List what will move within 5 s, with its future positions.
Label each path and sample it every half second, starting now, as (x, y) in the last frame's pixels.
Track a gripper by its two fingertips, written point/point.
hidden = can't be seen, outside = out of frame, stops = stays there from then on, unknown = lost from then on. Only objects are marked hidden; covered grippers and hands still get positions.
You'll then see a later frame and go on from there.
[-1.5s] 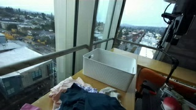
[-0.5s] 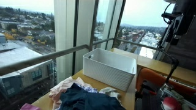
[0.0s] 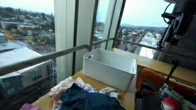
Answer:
navy blue garment: (90, 102) (90, 102) (90, 102) (90, 102) (90, 103) (89, 103) (89, 102) (93, 101) (115, 80) (121, 45) (130, 18)
purple checkered garment: (86, 98) (86, 98) (86, 98) (86, 98) (86, 98) (86, 98) (87, 98) (87, 99) (89, 95) (99, 74) (111, 41)
gripper: (168, 42)/(173, 45) (168, 42)/(173, 45) (160, 42)/(169, 47) (138, 53)/(150, 67) (116, 89)/outside (105, 109)/outside outside outside (118, 60)/(119, 63) (124, 15)/(124, 16) outside

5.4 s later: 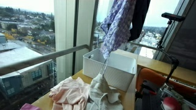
navy blue garment: (138, 8) (140, 6) (133, 12) (126, 31) (125, 45) (122, 58) (119, 67) stops
purple checkered garment: (118, 23) (122, 18) (117, 29) (113, 46) (114, 56) hidden hidden hidden hidden hidden hidden
gripper: outside outside outside (128, 2)/(128, 3) (128, 25)/(128, 26) (130, 37)/(131, 40) (134, 40)/(139, 48) (136, 67)/(152, 88) (124, 95)/outside (107, 85)/(114, 103) (101, 90)/(106, 104)

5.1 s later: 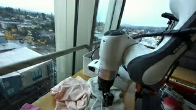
light grey garment: (104, 97) (105, 98) (105, 98) (108, 82) (114, 63) (127, 36) (128, 25) (128, 36) (127, 53) (128, 60) (127, 62)
gripper: (100, 90)/(105, 105) (100, 97)/(103, 107) (103, 98)/(103, 100) (111, 76)/(112, 78) (123, 41)/(124, 42) (138, 5)/(138, 5) outside (134, 14)/(134, 14) (131, 40)/(132, 41) (133, 51)/(133, 52) (127, 53)/(127, 54)

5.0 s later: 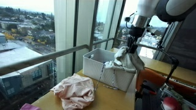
light grey garment: (127, 62) (122, 62) (118, 63) (117, 64) stops
pale pink garment: (75, 91) (75, 91) (75, 91) (75, 91) (75, 91) (75, 91) (75, 91) (75, 91) (74, 91) (77, 88) (81, 71)
gripper: (127, 53)/(127, 54) (120, 49)/(120, 50) (117, 54)/(117, 55) (115, 50)/(115, 54) (109, 47)/(111, 56) (96, 60)/(99, 73) (87, 73)/(87, 85) (81, 86)/(81, 98) (81, 90)/(81, 96) (85, 89)/(85, 89) (87, 62)/(87, 62)

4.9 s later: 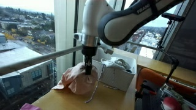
pale pink garment: (79, 79) (88, 48) (99, 42) (111, 38) (111, 56) (110, 60) stops
gripper: (86, 71)/(86, 71) (94, 35)/(94, 35) (113, 13)/(113, 13) (117, 24)/(117, 24) (118, 32)/(118, 34) (113, 27)/(115, 32) (89, 48)/(91, 64) (48, 91)/outside outside outside outside

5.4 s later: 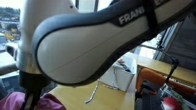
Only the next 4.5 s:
magenta and orange garment: (31, 108) (53, 85) (85, 63) (105, 50) (115, 44) (116, 45) (112, 52) (111, 56) stops
gripper: (32, 109)/outside (57, 78)/(56, 80) (93, 50)/(93, 51) (122, 35)/(122, 36) (131, 27)/(131, 28) (121, 35)/(121, 35) (113, 47)/(113, 47) (111, 52)/(111, 55) (110, 38)/(110, 43) (110, 43)/(116, 54)

